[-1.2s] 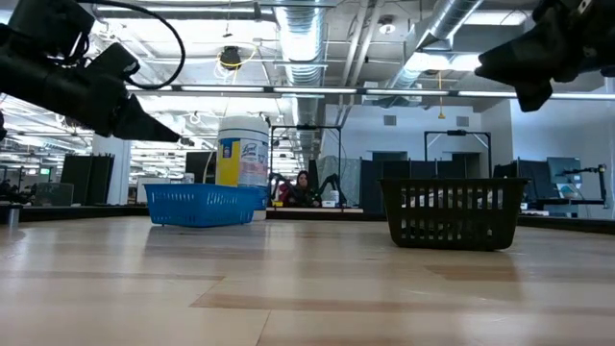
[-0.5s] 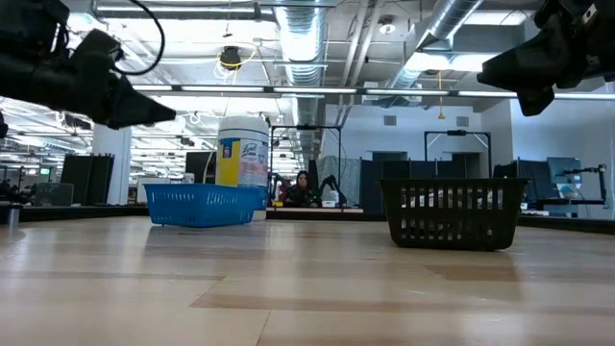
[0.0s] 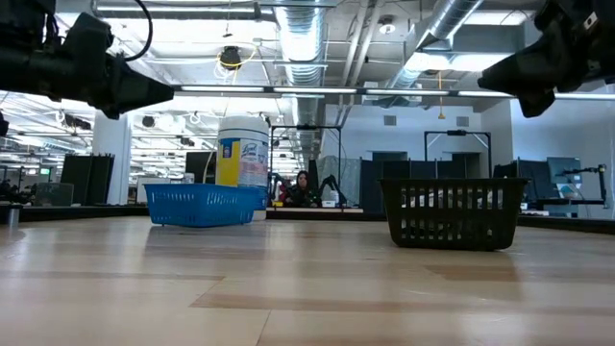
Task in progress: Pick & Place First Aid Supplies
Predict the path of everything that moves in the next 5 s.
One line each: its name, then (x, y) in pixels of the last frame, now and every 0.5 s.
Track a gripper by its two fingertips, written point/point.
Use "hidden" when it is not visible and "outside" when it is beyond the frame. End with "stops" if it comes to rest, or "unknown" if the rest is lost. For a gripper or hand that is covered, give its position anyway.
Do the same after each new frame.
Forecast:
robot's left gripper: (175, 100)/(175, 97) (177, 111)/(178, 109) (179, 135)/(179, 134) (177, 153)/(177, 153) (177, 155)/(177, 155) (177, 155)/(177, 155) (177, 155)/(177, 155) (179, 150)/(179, 150) (176, 104)/(173, 100) (167, 107)/(161, 103) (167, 108)/(162, 105)
robot's right gripper: (484, 72)/(479, 80) (481, 90)/(478, 96) (494, 62)/(487, 71) (512, 70)/(502, 77) stops

